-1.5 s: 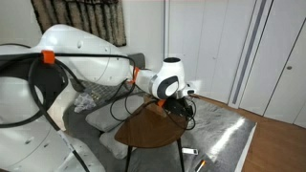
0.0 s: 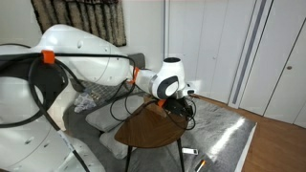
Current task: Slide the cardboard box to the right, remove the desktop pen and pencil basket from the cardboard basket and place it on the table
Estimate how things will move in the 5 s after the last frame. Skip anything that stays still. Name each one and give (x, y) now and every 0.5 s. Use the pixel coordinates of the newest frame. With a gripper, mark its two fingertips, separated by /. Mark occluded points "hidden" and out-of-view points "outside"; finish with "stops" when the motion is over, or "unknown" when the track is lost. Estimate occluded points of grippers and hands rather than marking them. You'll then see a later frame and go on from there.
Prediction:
gripper: (187, 119)/(174, 113) (184, 108)/(171, 102) (173, 102)/(161, 96) (172, 105)/(161, 100) (169, 103)/(159, 97) (162, 103)/(155, 95) (157, 103)/(151, 94) (153, 109)/(148, 99) (156, 109)/(150, 100) (157, 107)/(156, 98) (157, 108)/(158, 100)

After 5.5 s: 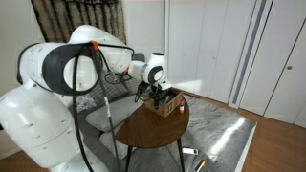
cardboard box: (163, 102) (160, 104) (156, 107) (150, 112) (145, 117) (141, 122) (139, 124) stops
gray mesh pen basket: (161, 94) (159, 95) (155, 98) (148, 102) (142, 105) (137, 109) (135, 111) stops
gripper: (157, 109)/(159, 101) (153, 113)/(154, 105) (145, 116)/(145, 110) (141, 122)/(140, 116) (137, 129)/(137, 123) (132, 138)/(132, 132) (129, 142)/(130, 135) (134, 135)/(137, 128) (141, 121)/(145, 111) (157, 109)/(159, 97) (158, 113)/(159, 101)

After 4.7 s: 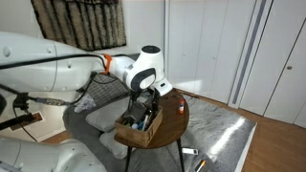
gray mesh pen basket: (135, 112) (135, 112) (135, 112) (135, 112) (135, 112) (135, 112) (135, 112) (135, 112) (137, 110) (140, 103) (153, 92)
gripper: (157, 110)/(158, 98) (157, 112)/(158, 100) (156, 106)/(158, 95) (159, 101)/(159, 94) (152, 101)/(148, 97) (150, 104)/(146, 100) (145, 109)/(140, 105) (143, 113)/(141, 112) (143, 112)/(142, 112) (144, 101)/(143, 101) (155, 87)/(155, 87)

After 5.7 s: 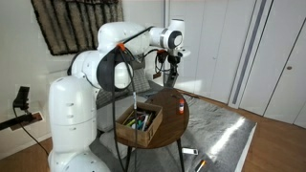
gray mesh pen basket: (170, 79) (170, 81) (169, 86) (167, 84) (164, 82) (163, 84) (166, 84) (166, 84) (165, 84) (165, 86) (166, 88)
gripper: (173, 80)/(173, 79) (173, 80)/(173, 80) (172, 85)/(172, 85) (175, 80)/(175, 80) (169, 79)/(169, 79) (168, 84)/(167, 84) (171, 82)/(170, 82) (175, 84)/(174, 84) (170, 82)/(170, 82) (169, 83)/(168, 83) (170, 86)/(170, 85)

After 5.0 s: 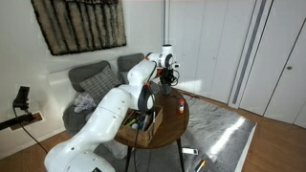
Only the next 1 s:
gripper: (170, 86)/(170, 85) (172, 85)/(170, 84) (175, 66)/(168, 63)

